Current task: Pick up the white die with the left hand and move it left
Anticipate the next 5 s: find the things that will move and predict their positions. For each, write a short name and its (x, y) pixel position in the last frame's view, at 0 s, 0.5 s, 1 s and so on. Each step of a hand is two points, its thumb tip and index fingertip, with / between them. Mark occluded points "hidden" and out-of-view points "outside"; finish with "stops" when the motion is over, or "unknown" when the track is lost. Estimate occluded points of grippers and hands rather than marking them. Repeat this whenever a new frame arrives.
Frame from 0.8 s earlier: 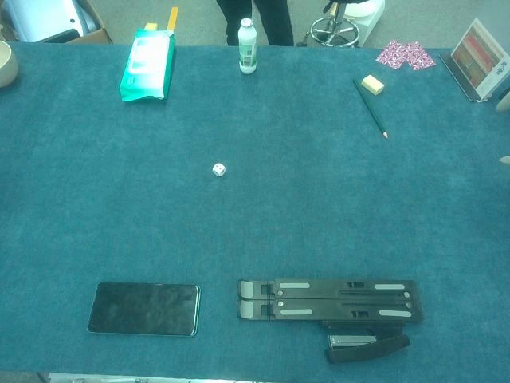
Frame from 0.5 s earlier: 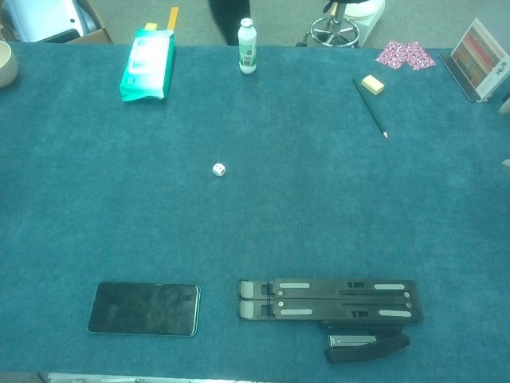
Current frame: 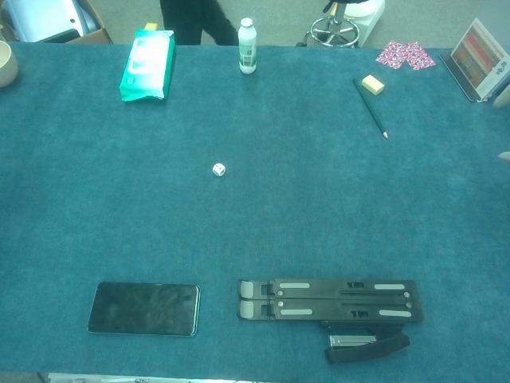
left robot hand: outside (62, 160)/(61, 144) (123, 172)/(127, 153) (177, 184)/(186, 161) (200, 189)/(213, 161) (205, 186)/(216, 161) (210, 183)/(220, 159) (217, 180)/(226, 157) (228, 180)/(237, 159) (231, 181)/(244, 160) (227, 182)/(243, 161)
right robot hand: (499, 156)/(494, 106) (500, 134)/(496, 84) outside outside outside outside outside outside outside outside outside

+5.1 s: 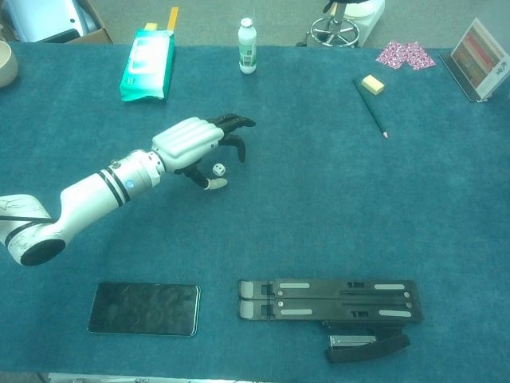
white die: (219, 169) (219, 167) (219, 167) (216, 167) (216, 166) (210, 152) (167, 124) (117, 76) (120, 88) (96, 157) (68, 169)
left robot hand: (226, 182)/(242, 161) (222, 177)/(236, 159) (219, 176)/(229, 160) (217, 176)/(222, 163) (217, 174)/(221, 162) (211, 161)/(215, 148) (171, 134)/(171, 118) (122, 88)/(119, 68) (88, 70)/(88, 33) (64, 97)/(67, 52) outside

